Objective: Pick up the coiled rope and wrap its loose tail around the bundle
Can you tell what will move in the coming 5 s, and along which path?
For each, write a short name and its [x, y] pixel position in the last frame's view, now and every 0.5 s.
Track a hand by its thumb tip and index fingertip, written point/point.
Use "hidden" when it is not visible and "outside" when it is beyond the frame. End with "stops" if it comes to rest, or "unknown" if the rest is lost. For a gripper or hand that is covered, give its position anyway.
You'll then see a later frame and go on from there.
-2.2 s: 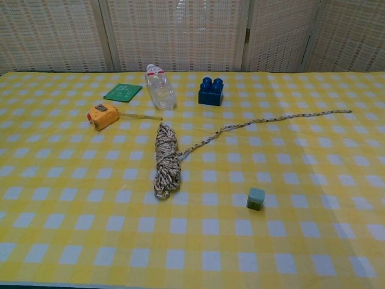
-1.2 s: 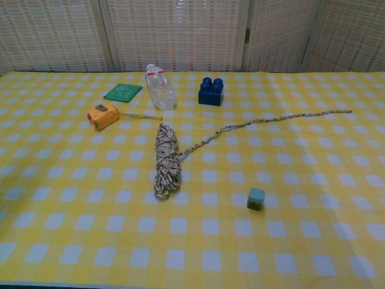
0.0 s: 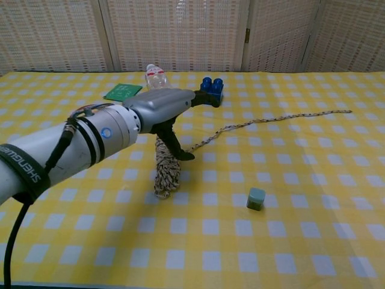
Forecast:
coiled speckled rope: [174, 155] [174, 155] [159, 142] [154, 142] [154, 142] [150, 141] [147, 137] [143, 128] [136, 130] [127, 134] [123, 134]
left robot hand: [193, 157]/[218, 105] [191, 172]/[210, 120] [153, 160]/[170, 109] [143, 161]/[153, 125] [144, 159]/[149, 132] [138, 157]/[143, 132] [136, 151]/[141, 128] [129, 141]/[138, 115] [119, 143]/[131, 116] [109, 148]/[123, 119] [105, 148]/[120, 119]
right robot hand: outside outside outside outside outside outside outside outside outside [327, 111]/[309, 99] [293, 121]/[281, 113]

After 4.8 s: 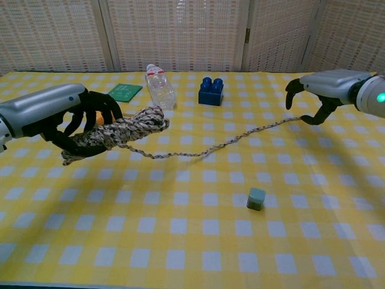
left robot hand: [105, 148]/[120, 119] [105, 149]/[119, 120] [104, 150]/[118, 121] [107, 151]/[121, 122] [107, 151]/[121, 122] [106, 151]/[119, 122] [104, 151]/[117, 122] [102, 150]/[115, 122] [101, 150]/[114, 121] [99, 150]/[112, 121] [100, 145]/[113, 116]
right robot hand: [301, 117]/[288, 108] [281, 127]/[270, 119] [271, 129]/[260, 122] [278, 135]/[269, 130] [286, 137]/[280, 134] [287, 136]/[279, 130] [280, 139]/[272, 131] [278, 142]/[273, 135] [276, 142]/[273, 138] [275, 141]/[273, 137] [274, 138]/[272, 135]

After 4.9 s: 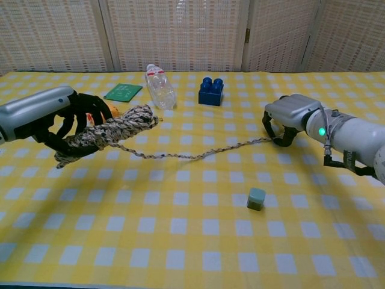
coiled speckled rope: [114, 133] [128, 119] [165, 117] [197, 127] [184, 120] [160, 102] [144, 72] [131, 43] [144, 33] [171, 62] [180, 88]
left robot hand: [97, 148]/[110, 120] [111, 133]/[123, 103] [147, 133]/[161, 100] [183, 143]/[198, 112] [178, 134]/[183, 108] [157, 114]/[154, 91] [143, 78]/[133, 60] [131, 44]/[118, 31] [145, 33]/[131, 12] [161, 77]/[163, 40] [166, 107]/[176, 71]
right robot hand: [274, 140]/[273, 137] [271, 127]/[270, 124] [250, 105]/[247, 100] [205, 61]/[204, 56] [208, 10]/[207, 9] [214, 2]/[213, 0] [229, 66]/[229, 60] [253, 109]/[253, 103] [239, 90]/[239, 84] [221, 67]/[223, 61] [207, 40]/[208, 34]

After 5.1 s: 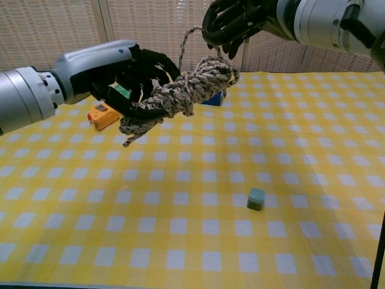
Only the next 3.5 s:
coiled speckled rope: [182, 93] [167, 108] [153, 98] [141, 63] [138, 37] [126, 42] [112, 49] [106, 46]
left robot hand: [167, 113]/[178, 78] [155, 126]/[165, 97] [148, 111]/[151, 85] [138, 72]/[134, 47] [135, 48]/[132, 17] [122, 52]/[122, 19] [106, 59]/[105, 27] [100, 55]/[99, 23]
right robot hand: [204, 35]/[205, 29] [196, 40]/[197, 34] [182, 70]/[183, 63] [199, 87]/[200, 81] [206, 82]/[201, 75] [246, 76]/[230, 28] [363, 41]/[370, 0] outside

